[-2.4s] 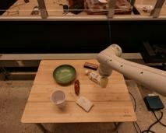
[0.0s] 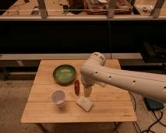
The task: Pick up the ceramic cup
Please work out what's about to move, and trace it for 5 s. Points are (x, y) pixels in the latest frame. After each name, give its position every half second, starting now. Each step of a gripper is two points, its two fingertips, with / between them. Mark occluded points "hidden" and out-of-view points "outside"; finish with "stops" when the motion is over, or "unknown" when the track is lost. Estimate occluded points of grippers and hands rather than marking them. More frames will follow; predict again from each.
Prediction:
robot's right gripper: (86, 93)/(83, 74) (75, 96)/(72, 77) (67, 98)/(63, 79) (61, 99)/(56, 81) (58, 99)/(55, 83) (57, 98)/(54, 86) (55, 88)/(54, 85) (56, 85)/(55, 80) (59, 90)/(57, 76) (58, 92)/(56, 77) (58, 94)/(57, 80)

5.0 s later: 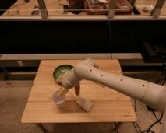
white ceramic cup: (59, 99) (59, 99) (59, 99) (59, 99) (59, 99) (59, 99) (59, 99) (59, 99) (59, 99) (60, 98) (60, 95)
robot's right gripper: (58, 94)/(57, 80) (57, 96)/(57, 82) (56, 89)/(56, 82) (56, 86)/(56, 85) (55, 90)/(54, 81) (53, 95)/(52, 78) (60, 99)/(59, 82) (56, 97)/(55, 81) (55, 96)/(53, 80) (61, 100)/(58, 85) (58, 93)/(57, 87)

